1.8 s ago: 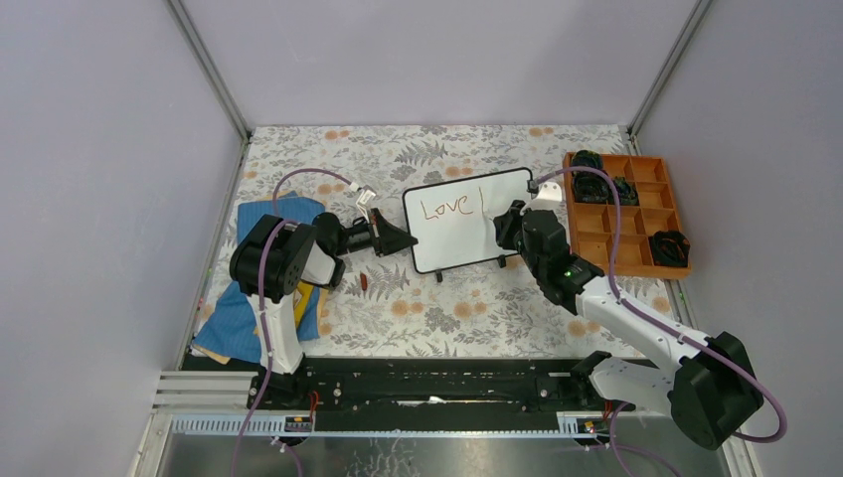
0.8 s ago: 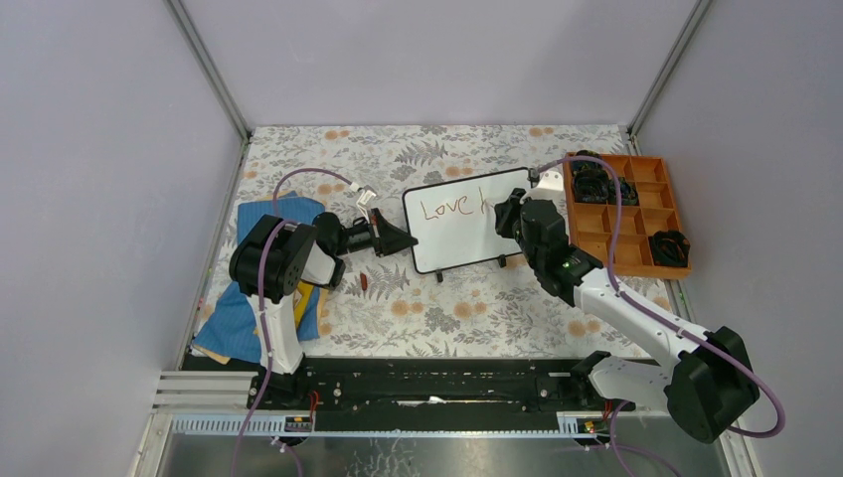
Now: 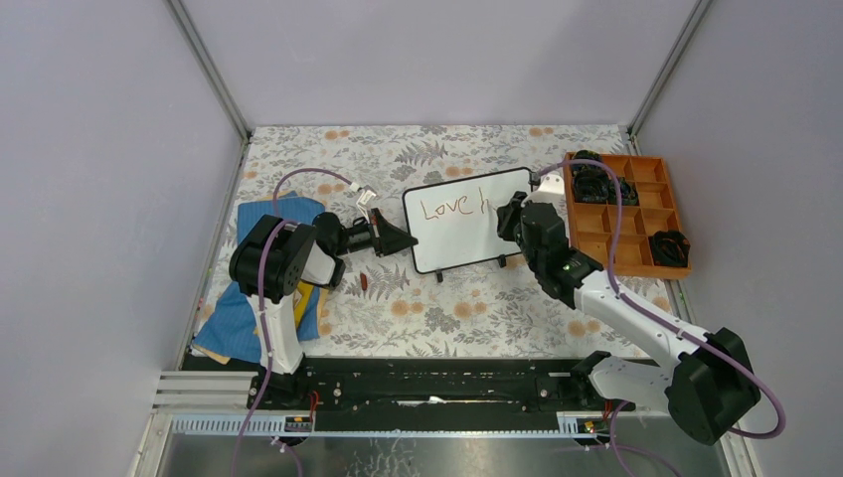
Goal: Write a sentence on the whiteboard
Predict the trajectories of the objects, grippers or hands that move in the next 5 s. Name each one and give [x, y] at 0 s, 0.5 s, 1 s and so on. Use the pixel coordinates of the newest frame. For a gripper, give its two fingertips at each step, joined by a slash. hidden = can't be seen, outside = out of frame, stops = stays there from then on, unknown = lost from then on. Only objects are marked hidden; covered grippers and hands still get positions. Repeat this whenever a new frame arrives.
white marker pen: [498, 211] [501, 216] [501, 216] [502, 215] [504, 213] [505, 208] [502, 209] [505, 211] [509, 214] [514, 214] [517, 209]
robot's right gripper: [501, 209]/[505, 209] [504, 215]/[507, 215] [505, 211]/[509, 211] [503, 213]/[506, 214] [508, 211]/[511, 212] [508, 205]/[512, 206] [504, 207]/[508, 208] [505, 211]/[509, 212] [511, 215]/[514, 215] [519, 211]/[523, 212] [520, 207]/[524, 208]

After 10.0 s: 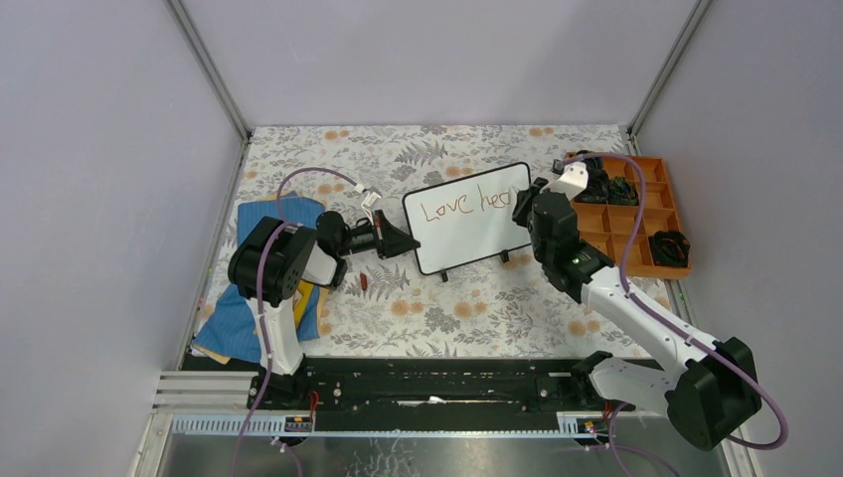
white marker pen: [518, 194] [519, 187] [519, 186] [519, 189] [520, 195] [522, 206] [526, 209] [530, 201] stops
robot's right gripper: [522, 193]/[526, 194] [524, 183]/[527, 184] [521, 184]/[525, 185] [521, 186]/[525, 187] [522, 196]/[526, 197] [524, 205]/[528, 207] [528, 210]/[531, 212] [534, 198]/[537, 200] [532, 195]/[536, 196] stops

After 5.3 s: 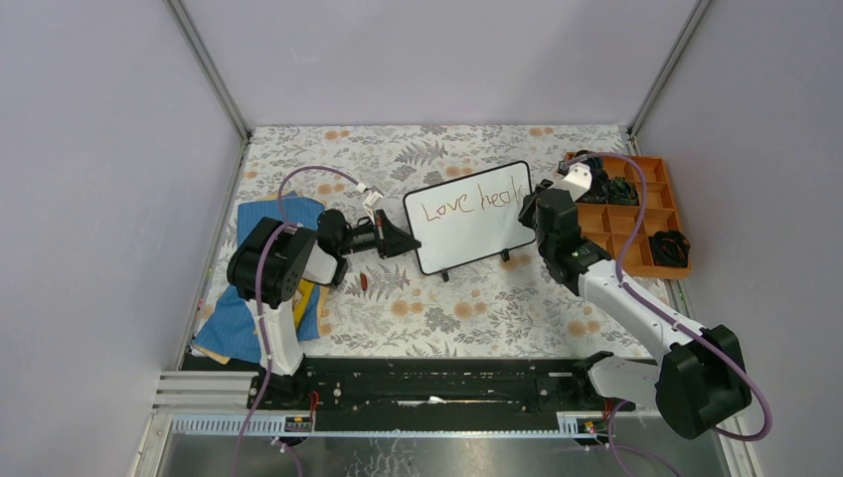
white marker pen: [526, 199] [526, 201] [526, 203] [526, 205] [506, 214] [492, 227] [480, 243] [467, 258] [465, 258] [461, 260] [458, 261]
robot's right gripper: [528, 198]/[531, 199] [531, 200]/[534, 202] [531, 202]/[535, 203] [527, 205]/[530, 206] [518, 207]/[521, 207] [475, 258]/[479, 257] [464, 256]/[467, 255] [467, 258]/[471, 257] [462, 261]/[465, 260] stops

